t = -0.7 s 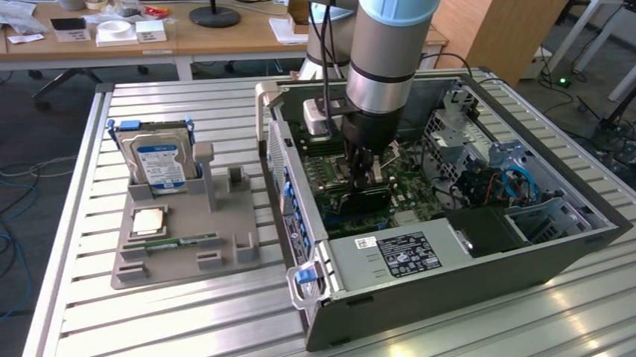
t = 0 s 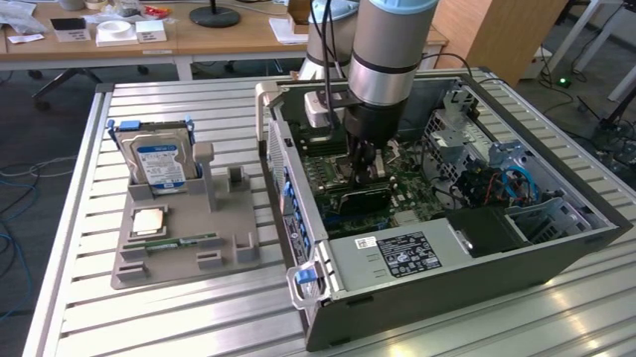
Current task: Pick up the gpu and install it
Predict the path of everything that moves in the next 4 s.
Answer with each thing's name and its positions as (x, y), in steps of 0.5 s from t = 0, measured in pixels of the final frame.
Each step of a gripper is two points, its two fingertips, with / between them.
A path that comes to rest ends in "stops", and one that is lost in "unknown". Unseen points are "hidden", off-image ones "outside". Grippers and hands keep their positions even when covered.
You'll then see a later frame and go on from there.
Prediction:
gripper: (356, 188)/(356, 188) (356, 186)/(356, 187) (357, 185)/(357, 186) (358, 182)/(358, 182) (358, 177)/(358, 178) (359, 173)/(359, 173) (360, 168)/(360, 168) (361, 164)/(361, 165) (362, 162)/(362, 162)

